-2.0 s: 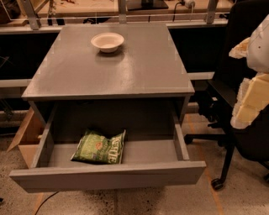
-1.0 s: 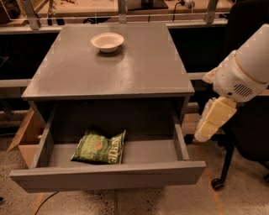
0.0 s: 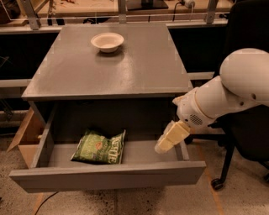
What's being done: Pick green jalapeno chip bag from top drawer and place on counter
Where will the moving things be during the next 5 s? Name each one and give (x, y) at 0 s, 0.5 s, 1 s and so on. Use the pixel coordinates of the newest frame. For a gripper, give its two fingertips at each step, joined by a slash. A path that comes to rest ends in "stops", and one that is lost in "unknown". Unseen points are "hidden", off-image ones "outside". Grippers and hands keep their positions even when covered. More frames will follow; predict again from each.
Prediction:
green jalapeno chip bag: (100, 148) (100, 148) (100, 148) (100, 148) (100, 148) (100, 148) (100, 148) (100, 148) (100, 148) (92, 152) (88, 153)
robot gripper: (158, 150)/(174, 101) (155, 152)/(170, 103) (145, 155)/(162, 110) (131, 156)/(152, 116) (122, 155)/(144, 118) (115, 155)/(136, 120) (108, 156)/(128, 122) (103, 158)/(123, 125) (101, 161)/(119, 127) (102, 158)/(112, 140) (104, 152)/(106, 148)

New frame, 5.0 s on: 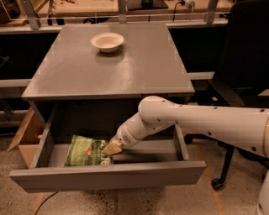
green jalapeno chip bag: (88, 153) (97, 147) (106, 141) (118, 132) (128, 123) (131, 112) (132, 92) (127, 80) (121, 68) (119, 68) (118, 69)
robot gripper: (104, 152)/(106, 148) (112, 145)/(114, 141) (119, 137)/(121, 133) (130, 126)/(132, 122) (140, 116)/(142, 111) (143, 103)/(145, 98) (142, 80)/(145, 74) (135, 64)/(137, 58) (127, 48)/(129, 42) (126, 51)/(127, 45) (125, 54)/(125, 49)

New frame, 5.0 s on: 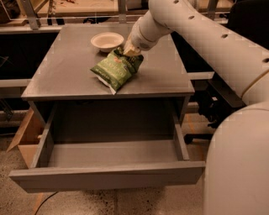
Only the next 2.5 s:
green jalapeno chip bag: (118, 69) (117, 69) (117, 71) (116, 73) (114, 79) (115, 79)
robot gripper: (125, 54)/(125, 49) (125, 54)/(125, 49) (124, 59)/(125, 47) (126, 66)/(129, 41) (134, 74)/(142, 30) (145, 72)/(157, 30)

